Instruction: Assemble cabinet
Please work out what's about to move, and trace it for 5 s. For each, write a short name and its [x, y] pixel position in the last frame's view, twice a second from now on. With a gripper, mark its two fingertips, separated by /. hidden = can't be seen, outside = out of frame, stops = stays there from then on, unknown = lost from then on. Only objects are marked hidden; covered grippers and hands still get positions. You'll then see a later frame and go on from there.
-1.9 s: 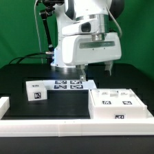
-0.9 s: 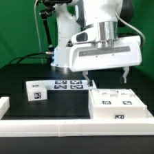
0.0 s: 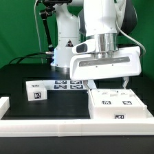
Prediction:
white two-door cabinet: [116, 105] [116, 105] [116, 105] [116, 105] [116, 105] [116, 104] [116, 99] [116, 94] [115, 94] [114, 93] [114, 93]
gripper: [93, 95]/[121, 92] [94, 98]/[122, 95] [93, 103]/[120, 101] [95, 104]/[121, 101] [104, 104]/[113, 103] [105, 104]/[112, 103] [106, 89]/[113, 88] [109, 72]/[117, 72] [109, 69]/[116, 68] [111, 60]/[118, 59] [111, 61]/[117, 60]

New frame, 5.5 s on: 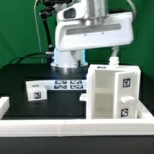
white rectangular cabinet top block: [36, 90] [36, 90] [36, 90] [36, 90] [36, 90] [36, 90] [36, 90] [36, 90] [36, 90] [36, 90] [52, 72]
gripper: [84, 66]/[111, 63] [52, 71]/[81, 68] [52, 72]/[81, 69] [25, 78]/[52, 74] [23, 79]/[49, 76] [24, 82]/[48, 78] [25, 85]/[49, 82] [22, 92]/[45, 88] [25, 92]/[41, 89] [25, 92]/[42, 89] [42, 73]/[59, 70]

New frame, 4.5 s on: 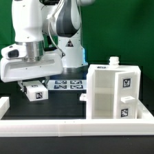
white rectangular cabinet top block: [36, 90] [52, 72] [64, 69] [82, 58] [95, 49] [101, 45] [108, 44] [114, 46] [117, 48] [118, 51] [117, 53]
gripper: [25, 92]/[42, 89] [42, 73]/[59, 70] [56, 68]/[74, 67] [69, 59]/[87, 58] [82, 50]/[101, 48] [86, 46]/[105, 45] [98, 45]/[118, 43] [100, 46]/[120, 44] [105, 51]/[125, 49] stops

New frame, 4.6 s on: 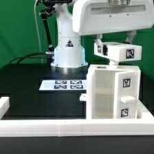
white rectangular cabinet top block: [118, 51] [117, 53] [116, 55] [114, 58] [115, 58] [115, 58] [114, 58] [111, 59] [113, 59] [114, 59] [115, 58]
gripper: [105, 52]/[125, 50] [106, 53]/[125, 50] [102, 56]/[122, 53] [101, 59]/[121, 56] [101, 59]/[121, 56] [101, 59]/[121, 56] [101, 59]/[124, 57] [103, 58]/[125, 57] [106, 58]/[126, 58] [110, 58]/[124, 58] [114, 57]/[121, 59]

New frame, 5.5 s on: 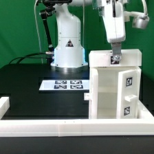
gripper: [117, 57]/[118, 60] [120, 56]/[118, 60] [123, 46]/[123, 48] [120, 46]/[130, 47] [117, 43]/[145, 42] [114, 45]/[147, 42] [113, 45]/[144, 41] [115, 46]/[139, 41] [117, 50]/[130, 46] [113, 56]/[123, 50] [109, 62]/[120, 56]

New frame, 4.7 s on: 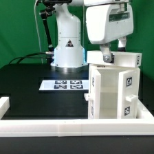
white rectangular cabinet top block: [114, 59] [115, 59] [116, 59] [116, 59] [115, 60] [114, 60] [114, 60] [116, 60] [117, 60] [117, 60] [115, 61]
gripper: [110, 60]/[121, 54] [109, 62]/[120, 56] [108, 61]/[121, 56] [105, 61]/[125, 57] [105, 61]/[128, 58] [105, 60]/[128, 58] [106, 60]/[126, 59] [111, 60]/[124, 60] [116, 59]/[120, 60] [121, 59]/[118, 61] [122, 52]/[120, 54]

